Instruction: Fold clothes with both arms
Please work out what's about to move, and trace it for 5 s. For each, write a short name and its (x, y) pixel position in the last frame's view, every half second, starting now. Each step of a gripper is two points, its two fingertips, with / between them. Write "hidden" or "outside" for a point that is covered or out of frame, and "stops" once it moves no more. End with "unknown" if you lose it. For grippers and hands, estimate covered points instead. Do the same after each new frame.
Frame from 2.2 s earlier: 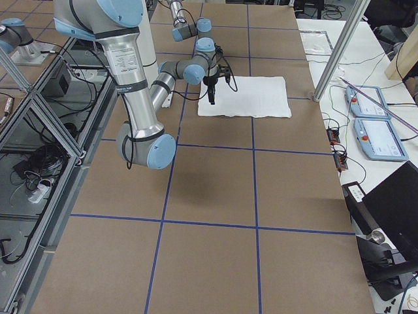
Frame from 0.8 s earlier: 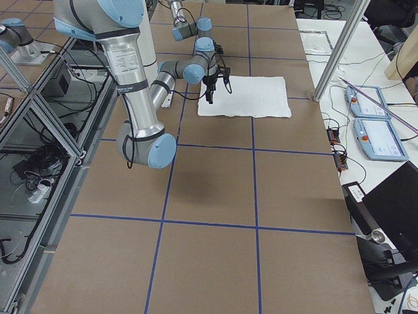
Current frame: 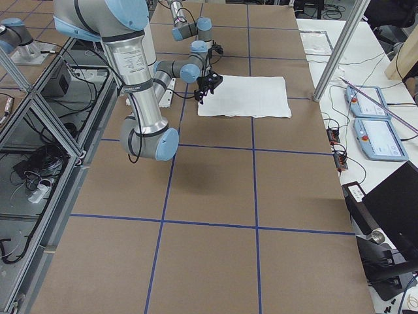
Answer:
white cloth: (244, 96) (244, 96) (244, 96) (244, 96) (244, 96) (244, 96) (244, 96) (243, 96) (243, 96) (242, 96) (225, 95)
robot's left gripper: (207, 78)/(207, 78) (207, 78)/(207, 78) (207, 78)/(207, 78) (207, 78)/(207, 78) (207, 78)/(207, 78) (207, 78)/(207, 78) (207, 78)/(207, 78) (207, 78)/(207, 79) (207, 78)/(207, 79) (204, 75)/(205, 75) (190, 68)/(190, 68)
robot's right gripper: (212, 94)/(202, 104) (211, 96)/(201, 105) (207, 101)/(198, 108) (204, 105)/(194, 113) (204, 106)/(195, 113) (204, 106)/(196, 113) (204, 107)/(198, 111) (201, 108)/(201, 109) (202, 106)/(202, 107) (200, 104)/(199, 104) (185, 95)/(184, 95)

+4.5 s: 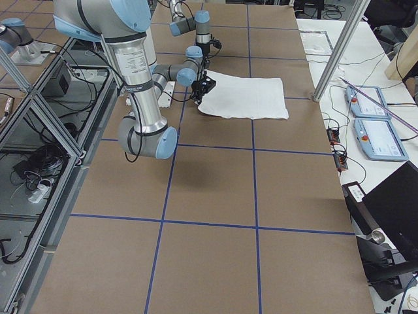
white cloth: (242, 96) (226, 95) (219, 95) (221, 95) (226, 95) (231, 95) (233, 96) stops
robot's left gripper: (205, 75)/(205, 75) (191, 69)/(191, 69) (180, 63)/(181, 63) (197, 64)/(197, 64) (217, 58)/(218, 58) (230, 63)/(230, 63) (238, 66)/(238, 66) (242, 71)/(242, 71) (242, 71)/(244, 71) (242, 65)/(251, 66) (246, 56)/(253, 59)
robot's right gripper: (200, 104)/(200, 104) (185, 95)/(185, 95) (179, 91)/(178, 91) (197, 94)/(197, 94) (216, 88)/(216, 89) (231, 87)/(231, 88) (241, 94)/(241, 95) (244, 97)/(243, 98) (245, 96)/(242, 99) (248, 88)/(239, 98) (240, 84)/(233, 96)

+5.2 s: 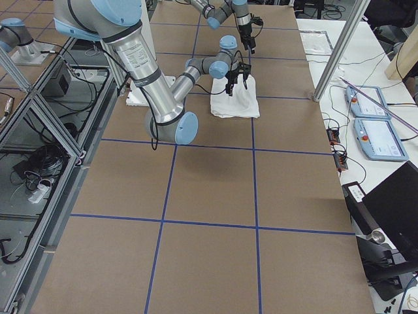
robot's left gripper: (247, 51)/(253, 55) (250, 43)/(254, 47) (251, 41)/(255, 45) (251, 40)/(256, 45) (252, 38)/(256, 43) (258, 22)/(260, 26) outside/(258, 6) outside outside outside outside
robot's right gripper: (236, 85)/(231, 96) (235, 83)/(234, 93) (240, 88)/(241, 97) (253, 91)/(255, 100) (265, 83)/(267, 93) (285, 96)/(290, 108) (285, 132)/(293, 148) (265, 162)/(273, 181) (246, 179)/(251, 200) (235, 189)/(235, 211) (226, 196)/(223, 219)

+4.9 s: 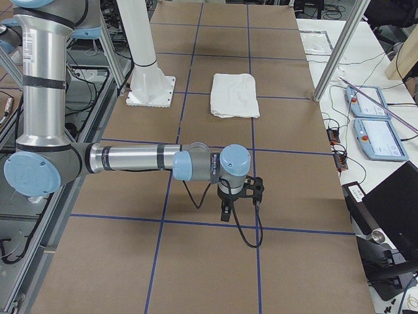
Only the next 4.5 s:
robot's right gripper: (227, 194)/(225, 217) (222, 201)/(220, 224) (223, 202)/(220, 225) (223, 201)/(220, 224) stops

